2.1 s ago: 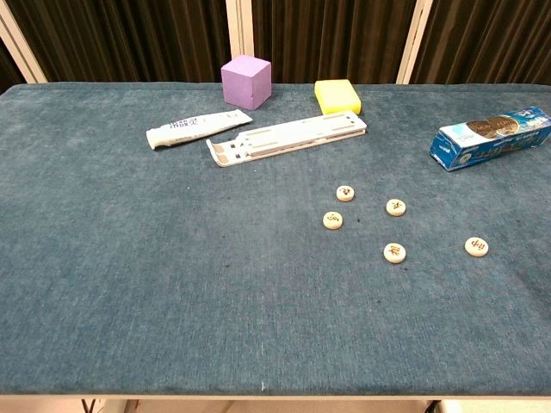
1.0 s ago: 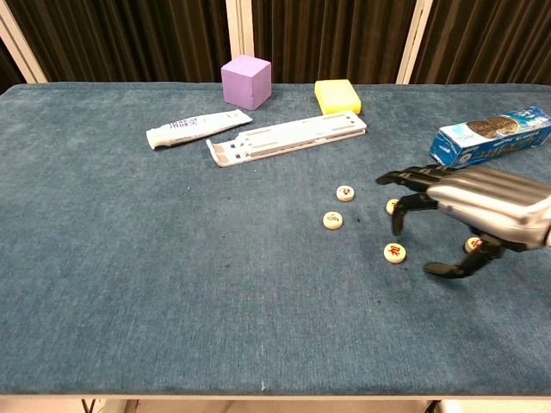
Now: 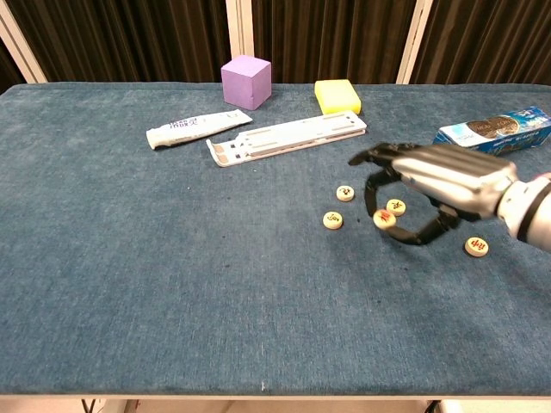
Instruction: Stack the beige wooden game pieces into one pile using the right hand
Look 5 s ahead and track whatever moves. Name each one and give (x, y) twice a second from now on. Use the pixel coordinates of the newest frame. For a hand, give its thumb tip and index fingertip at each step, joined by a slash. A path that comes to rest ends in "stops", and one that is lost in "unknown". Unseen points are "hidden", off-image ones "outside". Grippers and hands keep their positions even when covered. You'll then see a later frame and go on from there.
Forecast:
beige wooden game piece: (384, 219) (345, 212) (337, 213) stops
beige wooden game piece: (345, 193) (345, 193) (345, 193) (345, 193) (345, 193) (345, 193) (346, 198) (347, 204) (341, 208) (337, 210) (337, 210)
right robot hand: (388, 230)/(373, 213) (348, 222)/(335, 207) (340, 222)/(325, 207) (338, 221)/(317, 202) (363, 200)/(343, 176) (353, 201)/(341, 186) (354, 206)/(343, 190) (355, 213)/(343, 195) (350, 214)/(336, 196) (355, 211)/(338, 192) (403, 212)/(385, 192)

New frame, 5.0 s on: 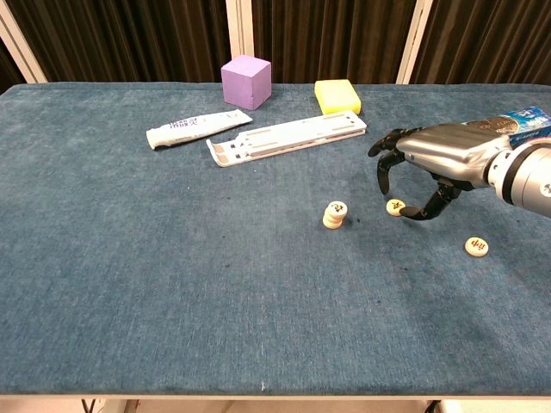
beige wooden game piece: (395, 207) (395, 207) (383, 197) (343, 197) (339, 202) stops
beige wooden game piece: (476, 247) (476, 247) (476, 247) (476, 247) (476, 247) (476, 247) (476, 247) (476, 247) (475, 244) (448, 221) (383, 188)
right robot hand: (403, 212)/(385, 192) (403, 214)/(389, 198) (389, 205)/(378, 188) (350, 205)/(337, 188) (347, 209)/(333, 193) (350, 206)/(330, 184) (424, 222)/(395, 192) (489, 250)/(461, 218) (485, 255)/(466, 231) (455, 231)/(440, 213) (389, 197)/(374, 179)

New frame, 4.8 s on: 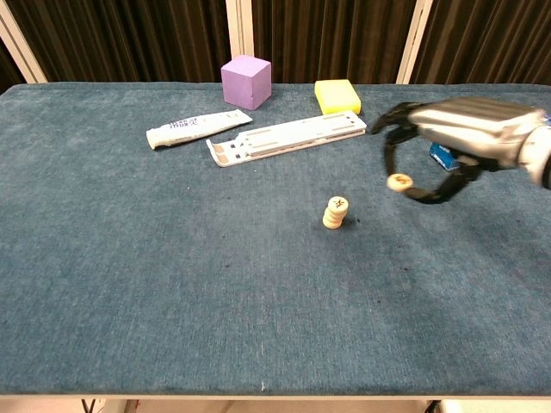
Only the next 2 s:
beige wooden game piece: (399, 182) (349, 198) (341, 196) (337, 200) (337, 200)
right robot hand: (406, 192)/(391, 174) (356, 207)/(342, 190) (348, 205)/(334, 188) (344, 206)/(326, 189) (406, 169)/(375, 120)

